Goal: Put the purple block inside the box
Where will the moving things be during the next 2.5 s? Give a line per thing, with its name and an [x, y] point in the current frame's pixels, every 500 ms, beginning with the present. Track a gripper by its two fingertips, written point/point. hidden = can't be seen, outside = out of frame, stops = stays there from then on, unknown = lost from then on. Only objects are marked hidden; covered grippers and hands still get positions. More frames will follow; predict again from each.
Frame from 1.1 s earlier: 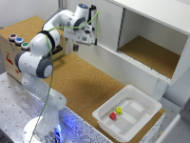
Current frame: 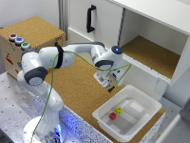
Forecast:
gripper: [111, 81]/[108, 77] [113, 86]/[110, 83] [118, 94]/[116, 91] [122, 96]/[120, 92] [124, 94]/[121, 91] [126, 94]/[123, 91]

